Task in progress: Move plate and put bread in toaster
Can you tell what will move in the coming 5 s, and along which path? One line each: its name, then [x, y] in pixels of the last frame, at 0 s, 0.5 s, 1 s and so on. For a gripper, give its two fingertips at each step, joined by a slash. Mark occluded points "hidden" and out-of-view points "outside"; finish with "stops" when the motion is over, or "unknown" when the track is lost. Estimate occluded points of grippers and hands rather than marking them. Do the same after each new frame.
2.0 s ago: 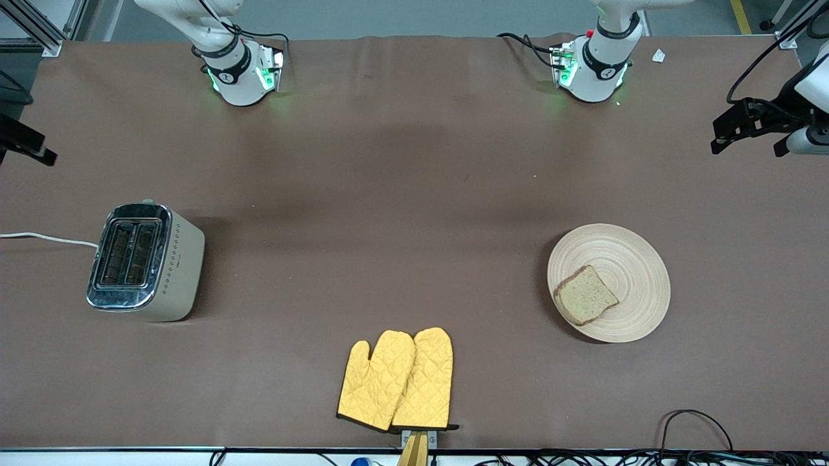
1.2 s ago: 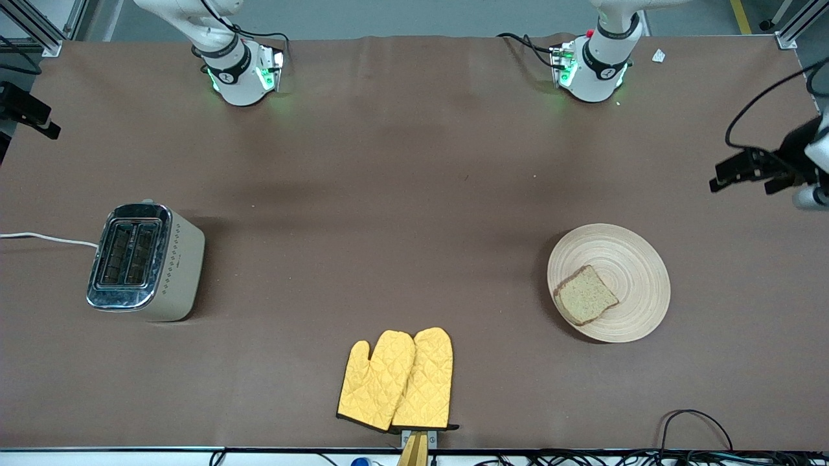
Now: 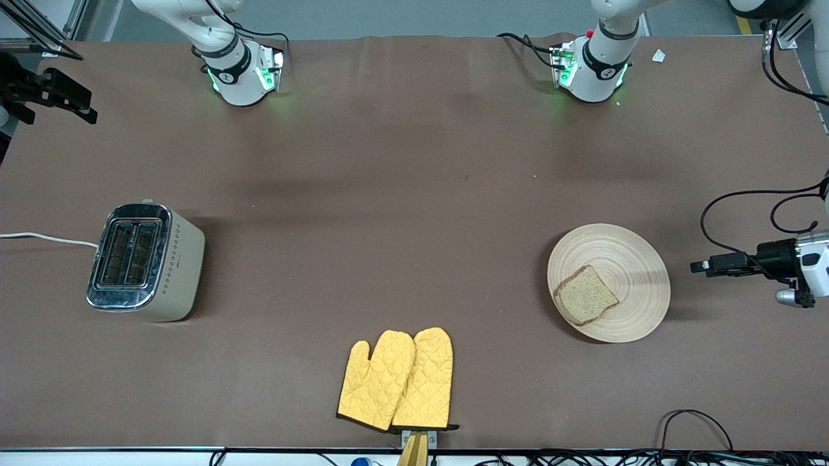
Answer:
round wooden plate: [609, 282] [609, 282] [609, 282] [608, 283] [605, 286] [548, 275] [482, 261] [416, 248] [406, 246] stops
slice of bread: [586, 295] [586, 295] [586, 295] [585, 295] [580, 299] [522, 286] [456, 272] [390, 257] [380, 255] stops
robot's left gripper: [693, 269]/[708, 273] [674, 274]/[680, 278] [665, 281]/[669, 283] [657, 282]/[659, 283] [658, 285]/[658, 286] [620, 283]/[620, 285] [516, 271]/[517, 272] [453, 257]/[455, 258] [451, 256]/[454, 258] [486, 280]/[499, 288] [573, 309]/[590, 309]
robot's right gripper: [36, 120]/[94, 119] [35, 119]/[96, 119] [30, 121]/[91, 121] [25, 121]/[86, 122] [24, 125]/[85, 125] [23, 125]/[84, 126] [24, 123]/[85, 125] [80, 157]/[130, 155] [182, 197]/[225, 196] [258, 192]/[297, 193] [312, 202]/[347, 205]

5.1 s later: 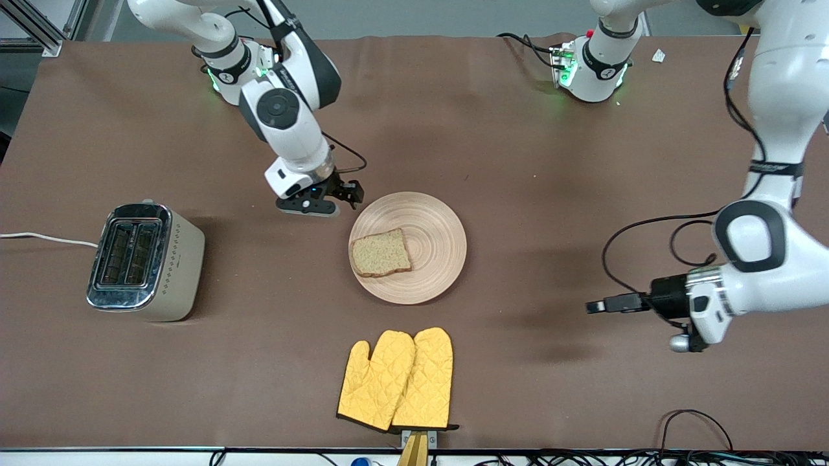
slice of bread: [381, 254] [381, 254] [381, 254] [381, 254] [381, 254] [381, 254] [381, 254] [379, 254] [340, 249] [237, 241] [147, 244]
robot's left gripper: [587, 308]/[604, 307] [639, 263]/[668, 260] [671, 208]/[717, 206] [709, 158]/[764, 152] [719, 124]/[778, 117] [713, 131]/[771, 127] [714, 145]/[770, 143] [714, 147]/[771, 145] [727, 148]/[783, 144] stops
robot's right gripper: [320, 202]/[353, 205] [336, 215]/[364, 218] [339, 247]/[363, 249] [339, 251]/[361, 252] [339, 254]/[360, 254] [345, 256]/[361, 256] [353, 256]/[356, 256] [355, 256]/[356, 256] [335, 238]/[336, 238] [216, 228]/[218, 228] [75, 228]/[77, 228]

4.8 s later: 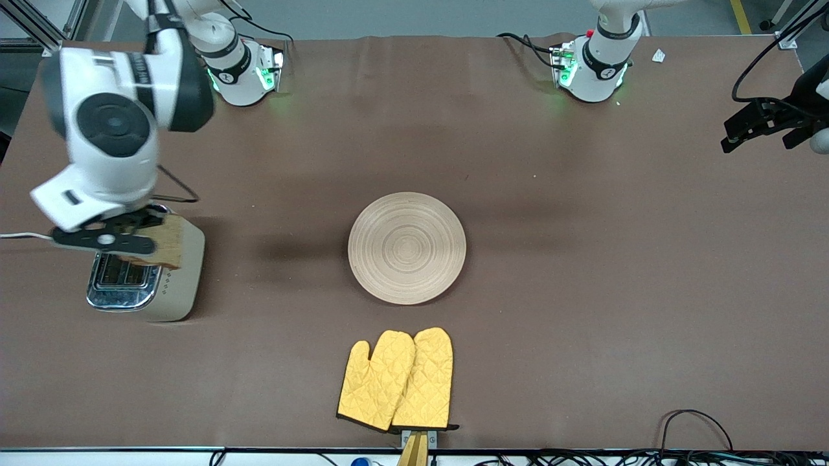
slice of bread: [152, 242] [139, 248] [126, 254] [119, 257] [123, 256] [126, 255] [128, 256] [134, 258] stops
robot's right gripper: [118, 227]/[120, 227] [58, 235]/[61, 235] [51, 247]/[53, 247] [66, 255]/[68, 255] [74, 252]/[76, 252] [75, 245]/[77, 246] [75, 245]/[77, 245] [96, 258]/[98, 258] [104, 261]/[115, 262] [79, 260]/[129, 270] [38, 230]/[90, 243]

